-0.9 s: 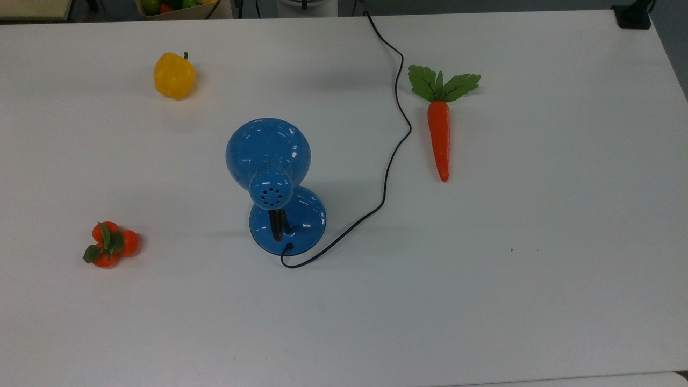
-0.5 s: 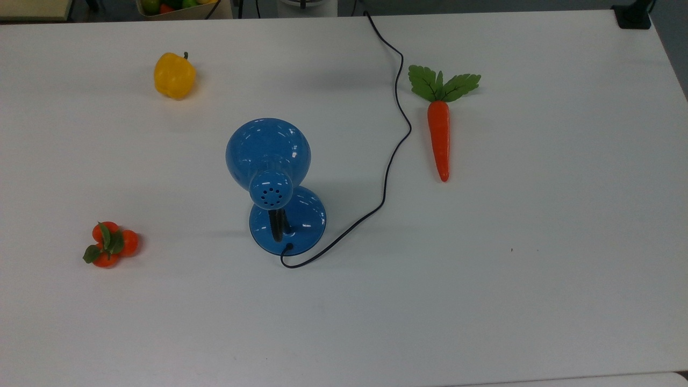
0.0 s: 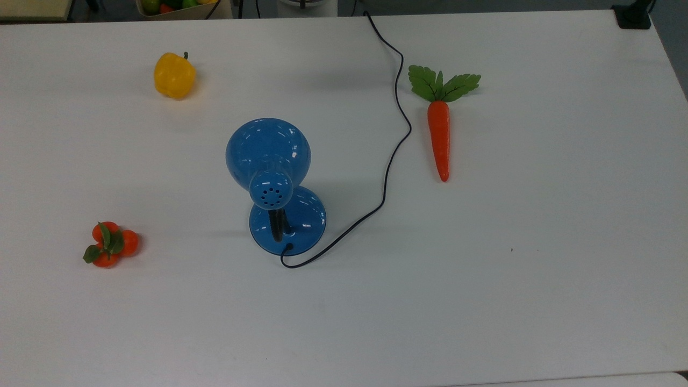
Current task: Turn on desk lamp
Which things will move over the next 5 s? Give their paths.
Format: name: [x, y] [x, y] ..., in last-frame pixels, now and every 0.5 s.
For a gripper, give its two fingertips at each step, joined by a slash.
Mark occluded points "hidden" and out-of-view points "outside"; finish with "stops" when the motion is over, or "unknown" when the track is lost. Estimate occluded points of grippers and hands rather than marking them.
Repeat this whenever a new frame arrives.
black robot gripper: [302, 8]/[305, 8] [301, 8]/[305, 8] [291, 11]/[295, 11] [275, 13]/[280, 13] [269, 16]/[274, 16] [271, 53]/[277, 53] [274, 95]/[279, 95] [276, 133]/[281, 133] [279, 164]/[284, 164] [279, 172]/[284, 172] [278, 178]/[284, 178]

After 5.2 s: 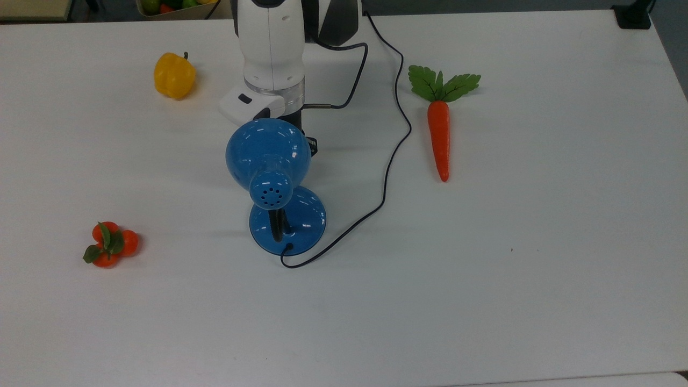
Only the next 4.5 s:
black robot gripper: [278, 181]/[284, 181] [280, 189]/[285, 189] [281, 194]/[286, 194] [281, 195]/[286, 195] [281, 197]/[286, 197] [280, 194]/[285, 194] [275, 154]/[280, 154] [266, 78]/[272, 78] [260, 22]/[269, 23] [273, 19]/[276, 19]

